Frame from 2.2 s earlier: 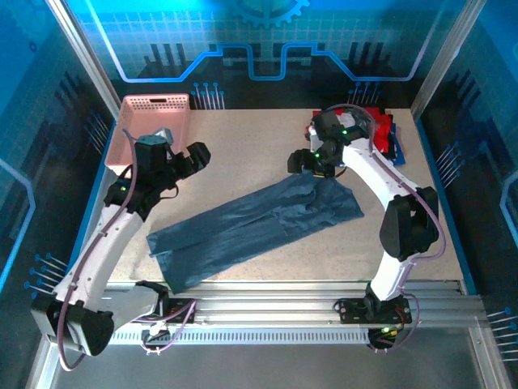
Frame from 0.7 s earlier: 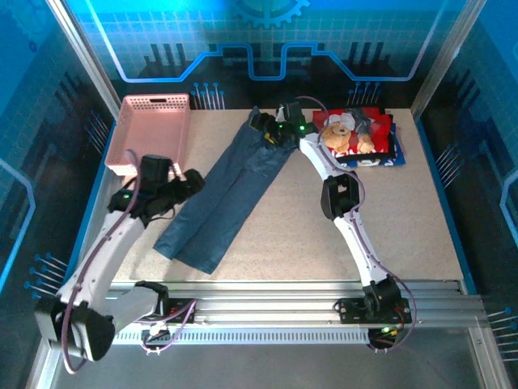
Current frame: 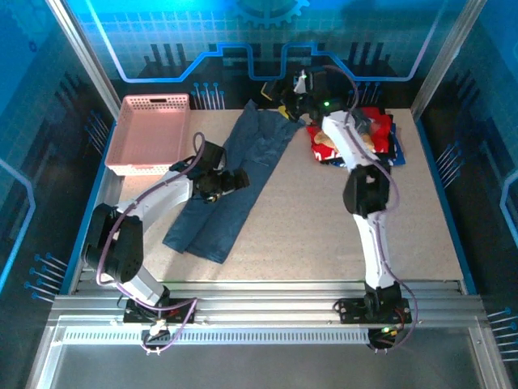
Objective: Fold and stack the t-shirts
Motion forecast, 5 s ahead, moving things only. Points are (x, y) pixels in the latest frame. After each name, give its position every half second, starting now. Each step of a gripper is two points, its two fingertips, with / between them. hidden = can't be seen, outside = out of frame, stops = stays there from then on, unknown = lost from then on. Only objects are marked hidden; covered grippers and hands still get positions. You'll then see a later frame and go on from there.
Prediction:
blue denim trousers: (238, 182) (246, 184) (254, 185) (262, 186) (262, 186) (262, 186) (261, 188) (259, 189) (261, 183) (263, 174) (262, 167)
robot's left gripper: (220, 194)/(244, 184) (230, 225)/(254, 218) (275, 225)/(298, 217) (252, 216)/(275, 203) (210, 265)/(230, 254) (216, 264)/(233, 253) (217, 266)/(228, 260) (222, 263)/(224, 262) (250, 245)/(250, 245) (253, 218)/(253, 218) (232, 206)/(232, 206)
robot's right gripper: (263, 92)/(277, 109) (293, 152)/(315, 164) (331, 193)/(353, 206) (308, 245)/(326, 257) (284, 252)/(299, 258) (277, 253)/(292, 257) (286, 256)/(290, 257) (278, 248)/(279, 249) (281, 247)/(281, 247) (286, 239)/(286, 239) (287, 203)/(287, 203)

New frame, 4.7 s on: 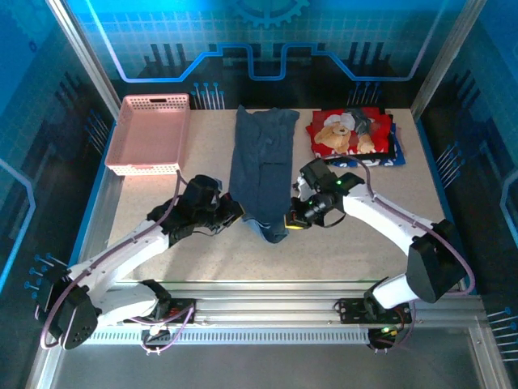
blue denim trousers: (263, 171) (262, 164) (261, 160) (262, 159) (262, 157) (262, 156) (262, 156) (262, 156) (263, 158) (264, 181) (269, 205)
robot's left gripper: (243, 213)/(243, 212) (230, 192)/(230, 191) (232, 160)/(232, 160) (238, 156)/(238, 156) (235, 133)/(245, 122) (210, 138)/(222, 125) (223, 197)/(234, 185) (232, 197)/(241, 186) (238, 194)/(239, 194) (240, 226)/(241, 225) (238, 250)/(239, 249)
robot's right gripper: (287, 225)/(288, 225) (287, 188)/(288, 188) (286, 162)/(286, 162) (285, 155)/(285, 155) (291, 120)/(299, 130) (294, 143)/(306, 151) (285, 197)/(297, 206) (278, 189)/(289, 198) (284, 196)/(285, 196) (290, 215)/(290, 215) (300, 246)/(300, 246)

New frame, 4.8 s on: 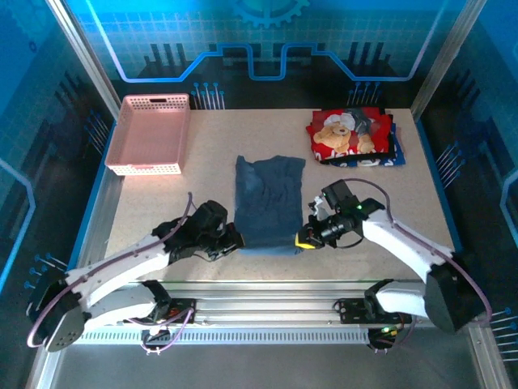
blue denim trousers: (269, 206) (270, 203) (270, 200) (270, 198) (270, 196) (270, 196) (270, 196) (273, 180) (285, 164) (310, 147) (336, 129)
robot's left gripper: (241, 244)/(242, 244) (239, 219)/(240, 219) (246, 176)/(246, 175) (242, 167)/(252, 157) (222, 124)/(239, 111) (255, 183)/(263, 179) (233, 186)/(243, 180) (212, 183)/(231, 170) (199, 170)/(221, 158) (197, 171)/(220, 161) (188, 173)/(213, 165)
robot's right gripper: (297, 243)/(298, 243) (301, 214)/(301, 214) (302, 178)/(302, 178) (300, 162)/(305, 168) (309, 151)/(329, 156) (291, 194)/(310, 195) (281, 200)/(302, 199) (286, 194)/(287, 194) (293, 128)/(294, 128) (321, 114)/(322, 114) (348, 114)/(349, 114)

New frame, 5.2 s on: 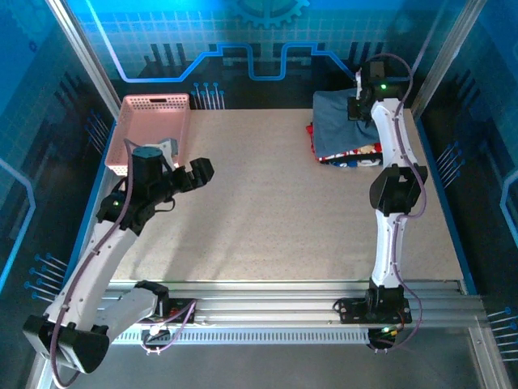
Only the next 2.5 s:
robot's left gripper: (183, 173)/(209, 165) (173, 184)/(201, 176) (169, 205)/(196, 196) (156, 203)/(186, 198) (162, 187)/(190, 184) (163, 184)/(190, 181)
robot's right gripper: (357, 115)/(358, 115) (366, 126)/(388, 130) (373, 169)/(400, 180) (342, 197)/(369, 200) (345, 184)/(374, 185) (342, 180)/(370, 180)

